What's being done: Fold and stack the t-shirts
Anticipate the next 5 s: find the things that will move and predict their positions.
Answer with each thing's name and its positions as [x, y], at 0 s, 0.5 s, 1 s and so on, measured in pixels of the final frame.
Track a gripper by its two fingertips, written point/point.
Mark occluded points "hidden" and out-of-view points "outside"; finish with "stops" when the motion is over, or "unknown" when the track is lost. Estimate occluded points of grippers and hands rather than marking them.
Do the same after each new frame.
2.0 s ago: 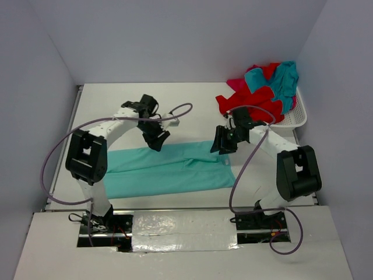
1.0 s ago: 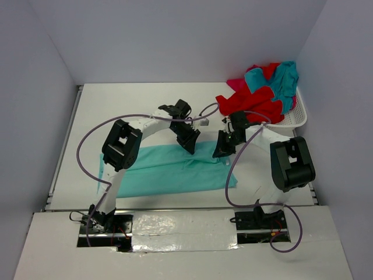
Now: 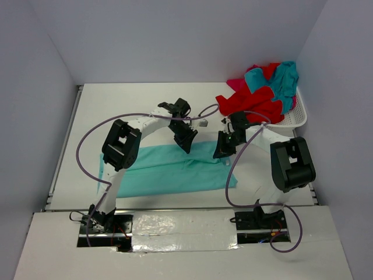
robot's left gripper: [189, 152]/[189, 153] [187, 155]/[187, 155] [185, 169]/[185, 169] [184, 169]/[183, 174] [183, 166]/[182, 175] [182, 169]/[182, 172] [182, 171]/[182, 171] [180, 174]/[180, 174] [181, 171]/[181, 171] [183, 142]/[183, 142] [184, 160]/[184, 160]
robot's right gripper: [214, 157]/[215, 157] [215, 164]/[218, 164] [214, 154]/[217, 155] [205, 152]/[209, 153] [204, 160]/[209, 160] [202, 163]/[206, 164] [203, 165]/[209, 166] [202, 167]/[208, 168] [205, 164]/[205, 164] [209, 125]/[209, 125] [211, 155]/[211, 155]

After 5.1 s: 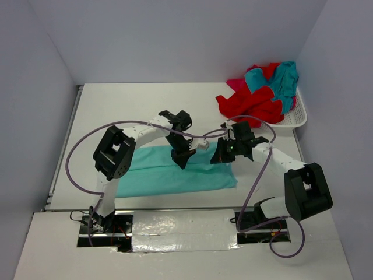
mint green t-shirt: [168, 170] [168, 170] [168, 170] [168, 170] [167, 170] [167, 170] [167, 170] [167, 170] [167, 165] [167, 160] [167, 160]
robot's left gripper: [184, 168]/[184, 168] [181, 170]/[178, 178] [184, 163]/[182, 175] [184, 153]/[185, 165] [176, 144]/[180, 155] [168, 137]/[174, 148] [112, 130]/[124, 135] [103, 151]/[114, 154] [107, 153]/[107, 153] stops
robot's right gripper: [211, 162]/[211, 162] [210, 175]/[214, 175] [210, 161]/[210, 161] [200, 166]/[200, 166] [198, 177]/[198, 177] [194, 170]/[194, 170] [216, 146]/[223, 148] [217, 145]/[225, 148] [221, 131]/[221, 131] [215, 125]/[225, 128] [221, 148]/[235, 152]

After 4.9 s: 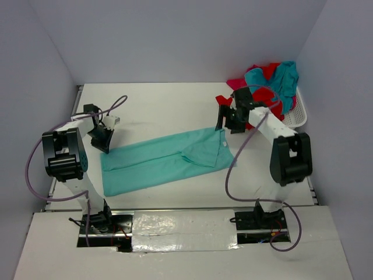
mint green t-shirt: [167, 160] [167, 160] [158, 151] [153, 136] [153, 133] [153, 133] [153, 133] [153, 133] [156, 137] [162, 144] [165, 145]
robot's left gripper: [107, 152]/[107, 152] [107, 152]/[107, 152] [101, 154]/[108, 156] [90, 151]/[105, 153] [92, 149]/[106, 150] [75, 146]/[93, 145] [72, 146]/[92, 146] [73, 147]/[93, 148] [74, 147]/[94, 148] [116, 128]/[126, 135] [144, 163]/[136, 178]
robot's right gripper: [217, 129]/[231, 132] [220, 159]/[233, 166] [215, 140]/[215, 140] [201, 109]/[201, 109] [195, 91]/[206, 100] [164, 136]/[178, 141] [141, 186]/[150, 192] [129, 174]/[136, 182] [134, 178]/[134, 178] [163, 195]/[163, 195] [176, 189]/[186, 191]

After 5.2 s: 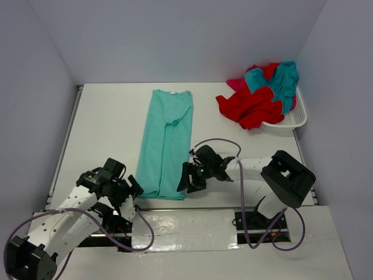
mint green t-shirt: [166, 145] [166, 144] [167, 144] [168, 128] [169, 125] [171, 123] stops
robot's left gripper: [139, 186]/[127, 199] [143, 185]/[137, 190] [144, 185]/[144, 185] [151, 144]/[151, 144] [151, 124]/[151, 124] [152, 121]/[152, 121] [140, 106]/[150, 116] [145, 116]/[146, 118] [153, 144]/[154, 147] [151, 139]/[150, 150] [150, 146]/[148, 158]
robot's right gripper: [178, 190]/[187, 191] [178, 194]/[185, 195] [183, 197]/[183, 197] [187, 151]/[187, 151] [189, 133]/[189, 133] [188, 125]/[188, 125] [196, 111]/[203, 114] [178, 127]/[178, 127] [180, 119]/[180, 119] [192, 108]/[194, 109] [195, 144]/[205, 147]

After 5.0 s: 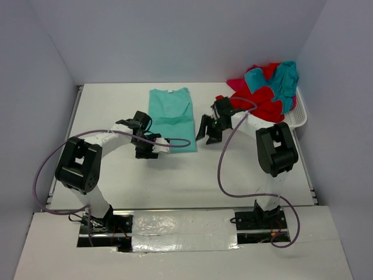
mint green t-shirt: [171, 123] [171, 122] [171, 122] [174, 137] [178, 160] [178, 162] [180, 156] stops
robot's left gripper: [150, 147]/[148, 159] [151, 146]/[150, 156] [151, 149]/[151, 149] [147, 159]/[147, 159] [144, 172]/[144, 172] [152, 146]/[152, 146] [155, 137]/[157, 139] [142, 115]/[151, 122] [165, 133]/[165, 133] [160, 135]/[160, 135] [141, 105]/[155, 112]
robot's right gripper: [196, 139]/[206, 142] [188, 147]/[197, 151] [191, 149]/[191, 149] [195, 161]/[195, 161] [201, 184]/[201, 184] [206, 156]/[206, 156] [205, 142]/[207, 143] [211, 124]/[217, 126] [195, 144]/[195, 144] [195, 137]/[195, 137] [201, 116]/[208, 118]

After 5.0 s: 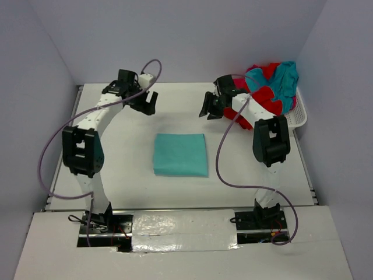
mint green t-shirt: [180, 155] [180, 155] [181, 156] [164, 144] [119, 110] [106, 102] [102, 99] [99, 97] stops
red t-shirt: [252, 105] [252, 105] [252, 105] [252, 105] [252, 105] [252, 105] [252, 105] [252, 105] [254, 103] [265, 93] [266, 99]
teal blue t-shirt: [277, 82] [277, 82] [277, 82] [277, 82] [277, 82] [277, 82] [277, 82] [277, 82] [276, 82] [280, 70] [281, 74]
robot's left gripper: [141, 106]/[155, 113] [147, 151]/[161, 153] [160, 158]/[161, 158] [145, 142]/[145, 142] [101, 112]/[101, 112] [84, 98]/[84, 98] [70, 97]/[87, 99] [78, 82]/[97, 86] [91, 100]/[108, 103] [94, 97]/[111, 100] [98, 98]/[114, 101]
robot's right gripper: [200, 116]/[207, 118] [207, 148]/[214, 150] [206, 145]/[214, 148] [208, 144]/[216, 146] [208, 137]/[216, 139] [210, 138]/[218, 139] [225, 87]/[243, 91] [253, 93]/[267, 100] [265, 89]/[266, 89] [289, 50]/[290, 51] [295, 55]/[296, 55]

